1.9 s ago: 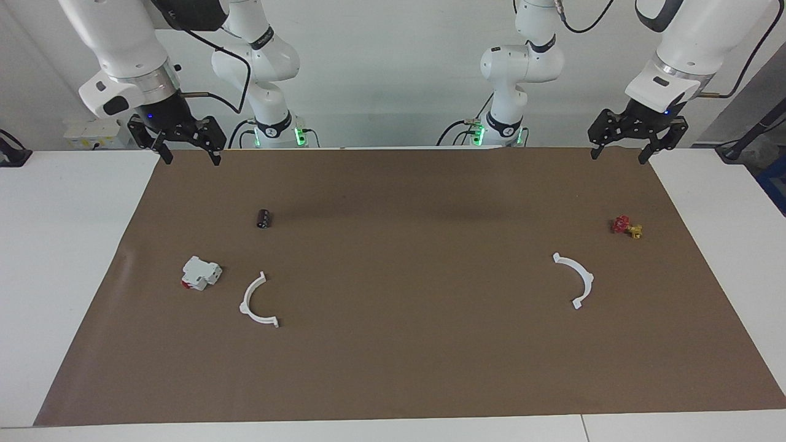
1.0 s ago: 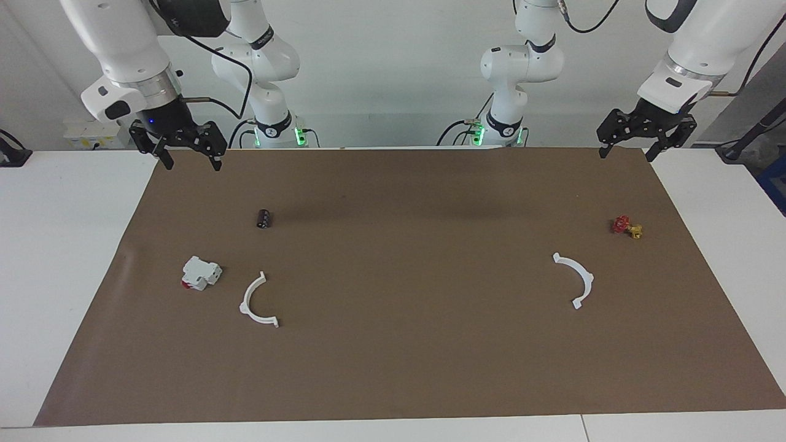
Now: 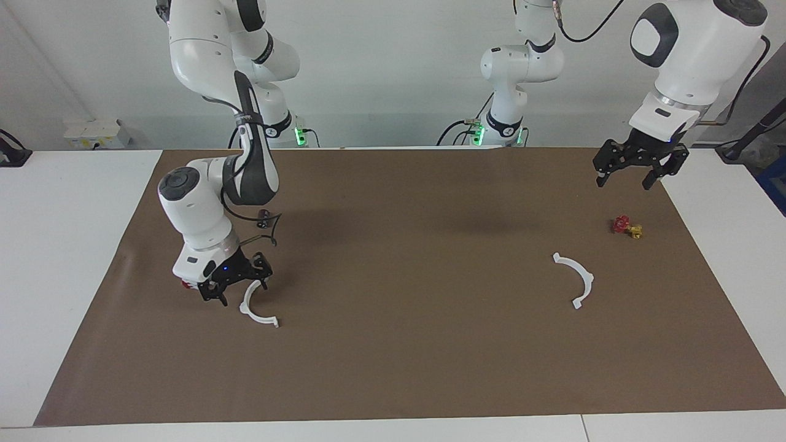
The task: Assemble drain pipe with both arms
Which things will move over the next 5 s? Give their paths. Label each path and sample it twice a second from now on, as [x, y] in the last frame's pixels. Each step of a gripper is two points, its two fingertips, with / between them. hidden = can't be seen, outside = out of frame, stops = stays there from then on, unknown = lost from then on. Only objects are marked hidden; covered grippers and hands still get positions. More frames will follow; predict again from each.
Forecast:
white half-ring pipe clamp: [257, 301] [257, 301] [257, 300] [260, 292] [270, 278] [319, 260] [382, 251] [388, 251] stops
white half-ring pipe clamp: [576, 280] [576, 280] [576, 280] [576, 280] [576, 280] [576, 279] [571, 277] [547, 275] [517, 272] [477, 266] [451, 258]
robot's left gripper: [604, 191]/[647, 193] [604, 242]/[642, 242] [593, 265]/[627, 265] [586, 278]/[615, 277] [582, 279]/[606, 279] [579, 280]/[601, 279] [584, 280]/[591, 280] [567, 282]/[575, 283] [514, 275]/[522, 275] [470, 265]/[477, 265] [454, 259]/[461, 259]
robot's right gripper: [228, 309]/[264, 294] [233, 313]/[260, 300] [233, 313]/[258, 300] [243, 309]/[251, 304] [252, 283]/[260, 280] [323, 254]/[331, 253] [376, 250]/[384, 249] [377, 253]/[384, 253] [377, 253]/[384, 253] [375, 252]/[388, 252] [353, 250]/[387, 252]

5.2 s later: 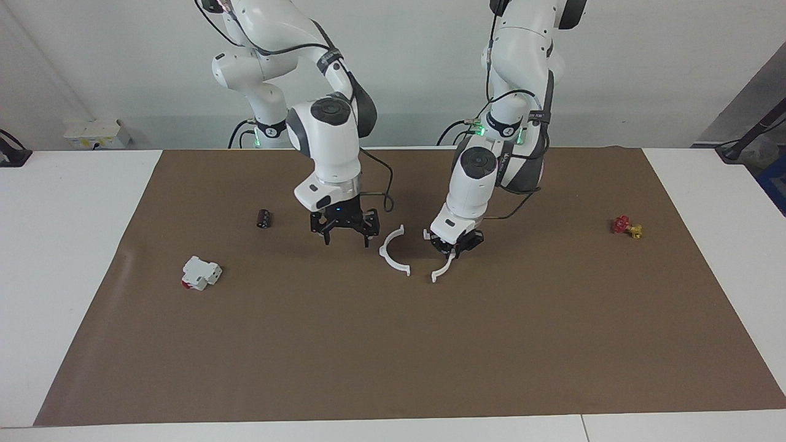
white half-ring pipe clamp: [441, 254] [436, 253] [431, 251] [426, 250] [423, 249] [421, 248] [421, 248] [423, 248] stops
robot's left gripper: [449, 257]/[456, 257] [442, 255]/[449, 254] [435, 252]/[442, 252] [432, 250]/[439, 249] [430, 249]/[437, 248] [427, 248]/[434, 247] [427, 248]/[434, 247] [429, 249]/[436, 248] stops
robot's right gripper: [332, 244]/[368, 246] [257, 228]/[298, 231] [199, 185]/[243, 190] [169, 160]/[213, 163] stops

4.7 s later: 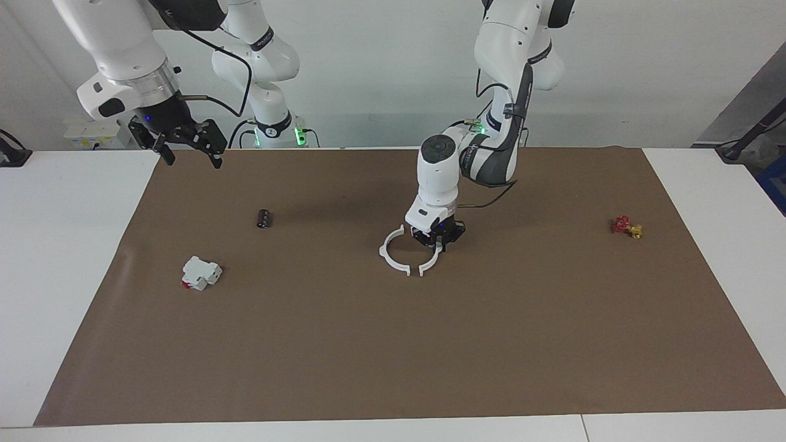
robot's left gripper: [435, 251]/[442, 250] [434, 252]/[441, 251] [433, 252]/[440, 251] [426, 251]/[433, 250] [425, 250]/[432, 250] [424, 250]/[430, 249] [423, 250]/[430, 249] [421, 252]/[428, 251] [412, 252]/[433, 251] [407, 252]/[439, 249] [438, 241]/[472, 238]

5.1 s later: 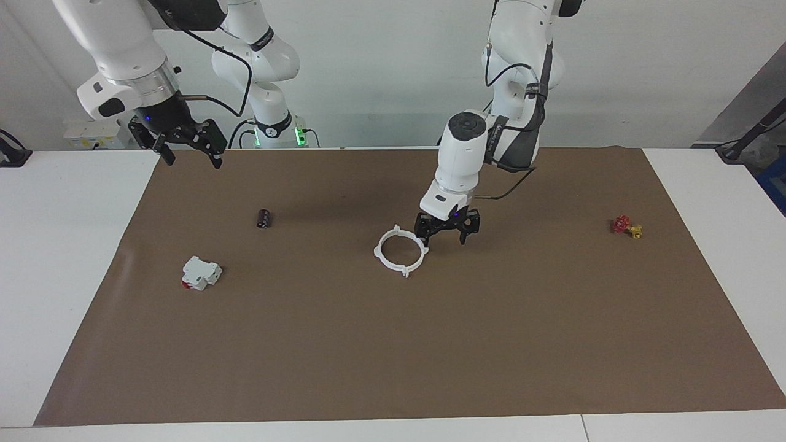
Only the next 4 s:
robot's left gripper: [446, 238]/[481, 236] [510, 224]/[548, 225] [572, 195]/[611, 196] [609, 166]/[652, 165] [598, 157]/[640, 158] [599, 157]/[641, 158] [600, 157]/[642, 158] [603, 156]/[645, 156] [602, 146]/[645, 146]

